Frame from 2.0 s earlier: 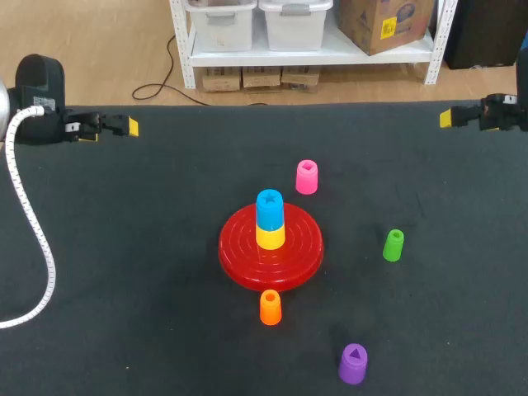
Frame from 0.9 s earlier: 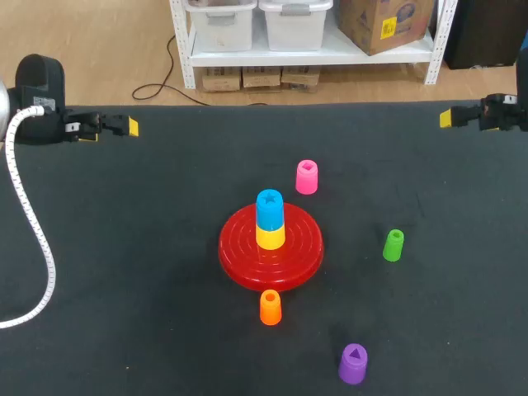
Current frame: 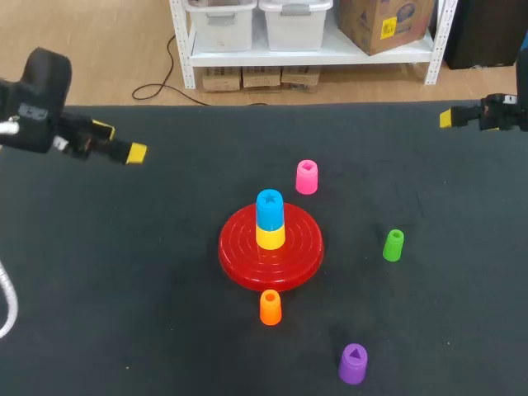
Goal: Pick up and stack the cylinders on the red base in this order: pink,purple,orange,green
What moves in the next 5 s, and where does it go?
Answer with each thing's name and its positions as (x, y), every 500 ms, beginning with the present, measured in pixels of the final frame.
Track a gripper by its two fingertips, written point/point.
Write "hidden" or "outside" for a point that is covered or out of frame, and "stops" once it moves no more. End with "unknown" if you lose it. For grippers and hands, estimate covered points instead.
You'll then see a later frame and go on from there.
robot's left gripper: (112, 137)/(141, 156) (117, 168)/(126, 208) (160, 180)/(170, 222) (190, 195)/(193, 238) (191, 200)/(195, 240) (187, 197)/(193, 236) (192, 199)/(198, 237) stops

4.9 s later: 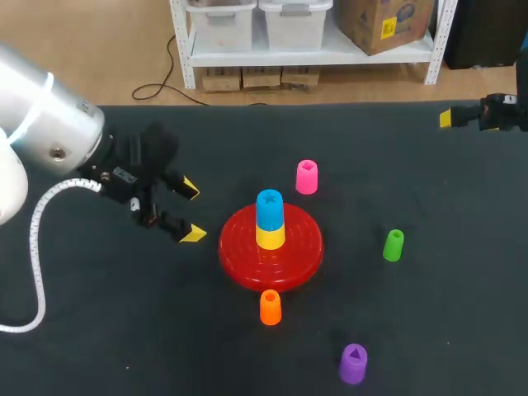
robot's right gripper: (444, 122)/(480, 125) (439, 120)/(476, 121) (368, 125)/(407, 108) (323, 155)/(363, 136) (301, 169)/(339, 153) (293, 173)/(329, 156) (302, 171)/(321, 161) (303, 174)/(321, 164) (305, 173)/(319, 166) (308, 149)/(309, 148) (305, 153)/(315, 147)

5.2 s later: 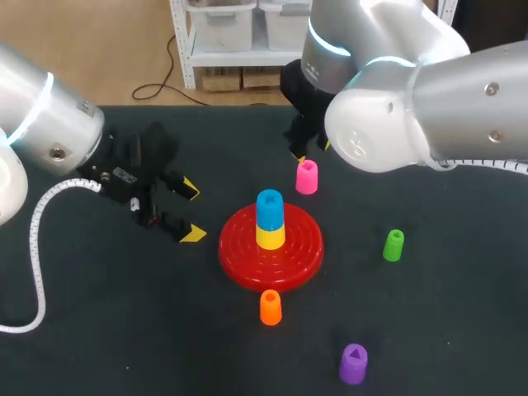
pink cylinder: (307, 177) (307, 177) (307, 177) (307, 177) (307, 177) (306, 175) (300, 151) (290, 141) (282, 158) (280, 184) (281, 189)
robot's right gripper: (302, 159)/(321, 147) (297, 175)/(334, 155) (297, 176)/(330, 159) (303, 173)/(321, 164) (303, 173)/(319, 165) (302, 171)/(316, 164) (299, 145)/(312, 136) (287, 132)/(296, 120) (280, 154)/(286, 139) (281, 181)/(286, 165) (283, 185)/(287, 169)

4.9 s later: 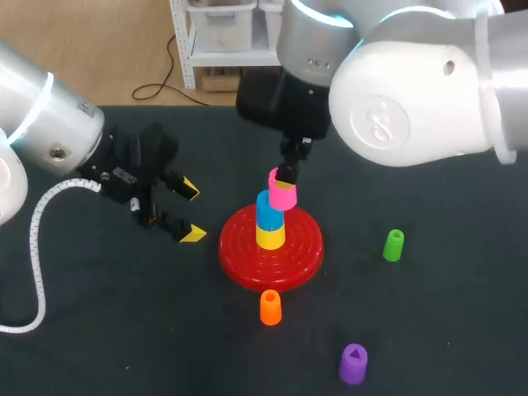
pink cylinder: (282, 189) (271, 188) (269, 185) (269, 187) stops
robot's right gripper: (284, 185)/(288, 169) (274, 185)/(278, 169) (270, 181)/(275, 165) (270, 184)/(275, 168) (271, 183)/(275, 167) (275, 190)/(279, 174) (269, 187)/(274, 171) (269, 182)/(282, 138) (299, 211)/(308, 162) (332, 264)/(332, 209) (336, 266)/(336, 210)

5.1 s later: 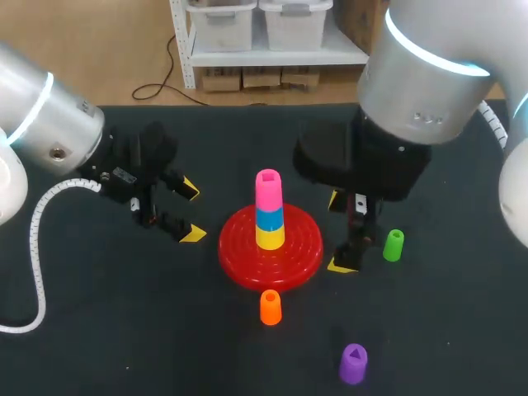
robot's right gripper: (336, 266)/(336, 210) (336, 266)/(336, 210) (355, 311)/(341, 248) (384, 364)/(368, 300) (384, 382)/(371, 319) (369, 384)/(356, 321) (370, 386)/(358, 325) (364, 374)/(357, 333) (360, 364)/(355, 336) (358, 368)/(353, 340) (358, 365)/(355, 343)

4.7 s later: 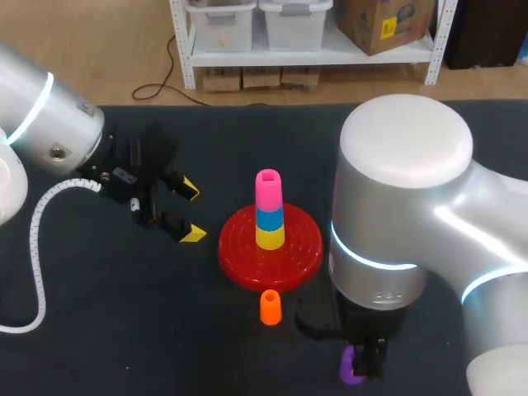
purple cylinder: (353, 364) (347, 351) (335, 278) (313, 206) (297, 178) (294, 178) (287, 176) (277, 164) (273, 166) (269, 168) (270, 172)
robot's right gripper: (359, 368)/(355, 341) (355, 355)/(350, 334) (344, 290)/(339, 268) (318, 201)/(316, 180) (297, 174)/(296, 156) (299, 174)/(298, 158) (290, 173)/(290, 157) (279, 161)/(279, 146) (273, 164)/(273, 149) (271, 162)/(271, 147) (275, 169)/(275, 155)

